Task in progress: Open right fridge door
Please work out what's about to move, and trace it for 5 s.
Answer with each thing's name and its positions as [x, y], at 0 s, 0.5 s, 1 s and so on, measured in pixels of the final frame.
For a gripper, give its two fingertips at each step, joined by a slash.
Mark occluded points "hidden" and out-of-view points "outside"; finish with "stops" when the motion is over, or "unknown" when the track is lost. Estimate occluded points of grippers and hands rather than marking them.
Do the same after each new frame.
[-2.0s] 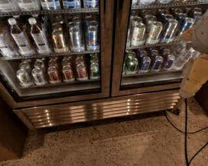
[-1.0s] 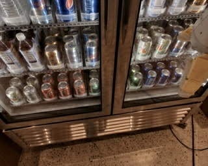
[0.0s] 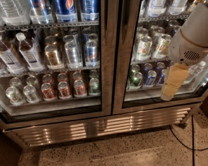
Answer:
robot gripper: [166, 49]/[166, 99] [153, 60]/[158, 105] [150, 62]/[155, 106] [135, 67]/[136, 112] [125, 69]/[125, 116] [126, 66]/[129, 112] [129, 67]/[136, 110] [122, 68]/[136, 110] [119, 68]/[136, 110] [107, 69]/[124, 114] [103, 69]/[119, 116]

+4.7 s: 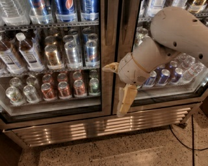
robot gripper: [103, 69]/[120, 116] [101, 69]/[120, 115] [97, 69]/[124, 114] [93, 70]/[125, 114] [93, 71]/[124, 114] [96, 69]/[122, 118] [99, 70]/[120, 122] [99, 69]/[118, 125] [99, 65]/[119, 123] [99, 51]/[122, 119] [98, 47]/[122, 118]

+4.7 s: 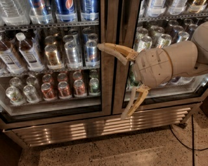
steel-framed glass fridge door: [161, 53] [161, 53] [161, 53] [161, 53] [161, 53] [161, 53] [161, 53] [161, 53] [151, 51] [141, 51] [142, 55]
robot gripper: [98, 46]/[123, 118] [98, 47]/[121, 118] [100, 45]/[122, 112] [104, 42]/[123, 106] [110, 41]/[122, 109] [116, 41]/[120, 112] [117, 41]/[118, 112] [115, 39]/[116, 108] [116, 35]/[115, 102] [116, 33]/[115, 100] [116, 33]/[114, 100]

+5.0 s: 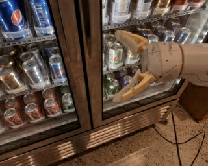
steel-framed glass fridge door: [142, 55] [142, 55] [142, 55] [142, 55] [142, 55] [142, 55] [142, 55] [142, 55] [142, 55] [154, 59] [154, 59]
robot gripper: [116, 33]/[114, 100] [114, 29]/[112, 93] [111, 26]/[109, 86] [106, 22]/[104, 79] [103, 26]/[103, 85] [102, 28]/[103, 91] [103, 22]/[101, 83] [104, 20]/[101, 76] [104, 24]/[100, 79] [105, 30]/[101, 79] [104, 31]/[97, 69]

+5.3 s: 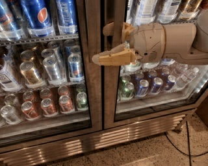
steel-framed glass fridge door: [154, 59] [154, 59] [154, 59] [153, 55] [138, 54] [117, 55] [97, 57] stops
robot gripper: [104, 31]/[93, 59] [103, 31]/[96, 47] [104, 31]/[98, 43] [111, 24]/[97, 44] [104, 30]/[96, 44] [95, 39]/[95, 46] [96, 44]/[96, 49] [96, 55]/[96, 59] [97, 66]/[97, 69] [96, 74]/[96, 77] [96, 80]/[96, 83]

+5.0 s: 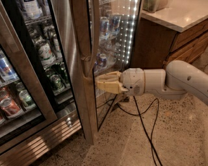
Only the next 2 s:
steel-framed glass fridge door: [98, 58] [136, 54] [174, 50] [173, 47] [172, 44]
robot gripper: [96, 80]/[96, 83] [97, 109]/[97, 112] [98, 138]/[98, 141] stops

